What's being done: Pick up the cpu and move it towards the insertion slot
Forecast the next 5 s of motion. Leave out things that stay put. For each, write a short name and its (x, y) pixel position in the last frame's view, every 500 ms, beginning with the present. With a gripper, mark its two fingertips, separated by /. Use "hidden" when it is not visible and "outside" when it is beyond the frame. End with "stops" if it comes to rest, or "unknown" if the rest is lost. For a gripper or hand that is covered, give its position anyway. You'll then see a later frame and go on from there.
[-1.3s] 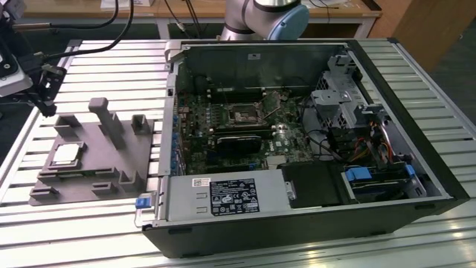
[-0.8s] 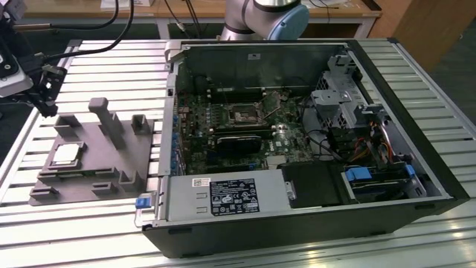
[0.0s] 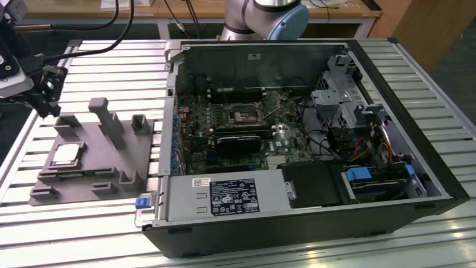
gripper: (56, 115)/(50, 115) (62, 114)/(41, 115) (65, 114)/(34, 115) (68, 113)/(30, 115) (69, 114)/(31, 116) (70, 115)/(31, 117) stops

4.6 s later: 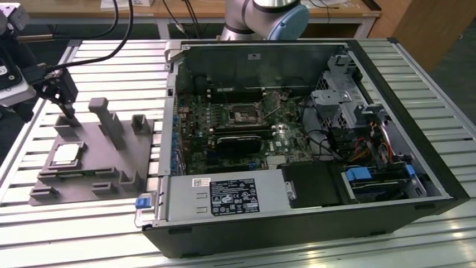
gripper: (71, 117)/(33, 119) (71, 117)/(33, 119) (72, 118)/(34, 120) (72, 118)/(34, 120) (72, 119)/(35, 121) (73, 120)/(36, 122) (74, 121)/(37, 123) (74, 123)/(38, 125) (75, 126)/(38, 128) stops

